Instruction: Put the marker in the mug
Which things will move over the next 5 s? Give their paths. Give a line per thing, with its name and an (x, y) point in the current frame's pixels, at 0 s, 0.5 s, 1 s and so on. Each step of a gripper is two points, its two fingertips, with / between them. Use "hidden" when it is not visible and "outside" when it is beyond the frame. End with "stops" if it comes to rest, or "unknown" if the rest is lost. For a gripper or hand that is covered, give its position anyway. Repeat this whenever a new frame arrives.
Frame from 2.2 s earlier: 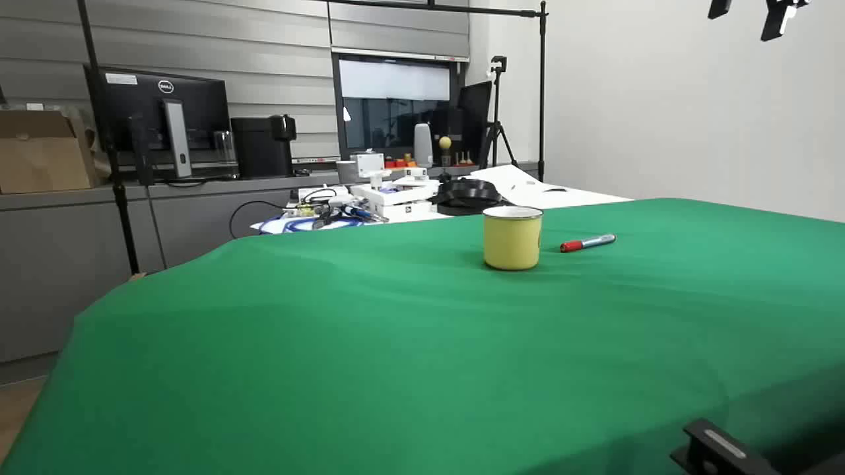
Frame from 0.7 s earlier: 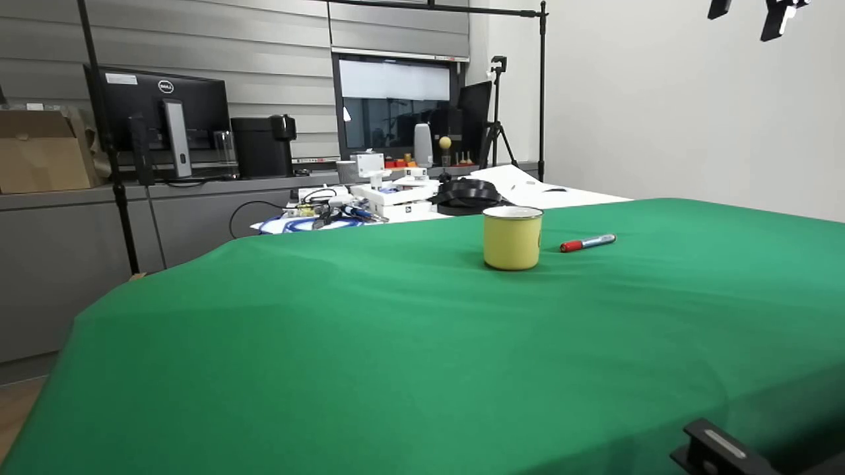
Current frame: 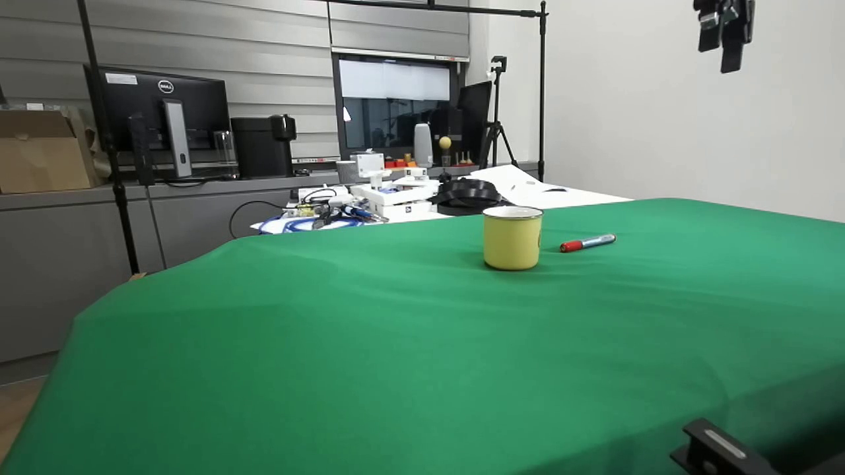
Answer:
gripper: (728, 71)/(709, 52) (667, 109)/(669, 99) (616, 129)/(636, 120) (596, 135)/(633, 121) (595, 135)/(633, 121) (569, 151)/(605, 147) (556, 179)/(593, 182) (555, 197)/(593, 205) (548, 214)/(585, 225) (544, 230)/(581, 241) (543, 232)/(579, 243)

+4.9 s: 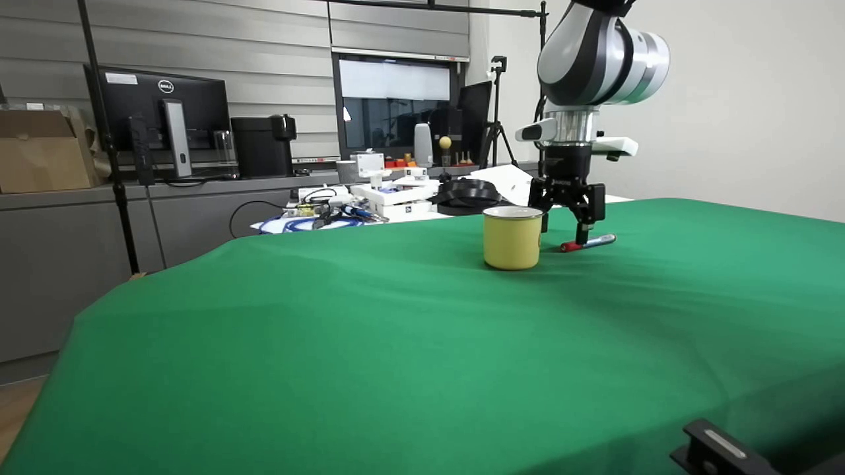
marker with red cap: (588, 243) (584, 241) (580, 240) (576, 233) (566, 202) (553, 168) (553, 142) (545, 139) (530, 175) (515, 210) (509, 229)
gripper: (543, 232)/(579, 243) (546, 239)/(573, 248) (551, 244)/(565, 249) (555, 243)/(563, 245) (542, 202)/(550, 203) (529, 160)/(537, 161) (536, 117)/(546, 115) (523, 111)/(534, 109) (489, 141)/(500, 140) (473, 177)/(484, 176) (460, 152)/(492, 150)

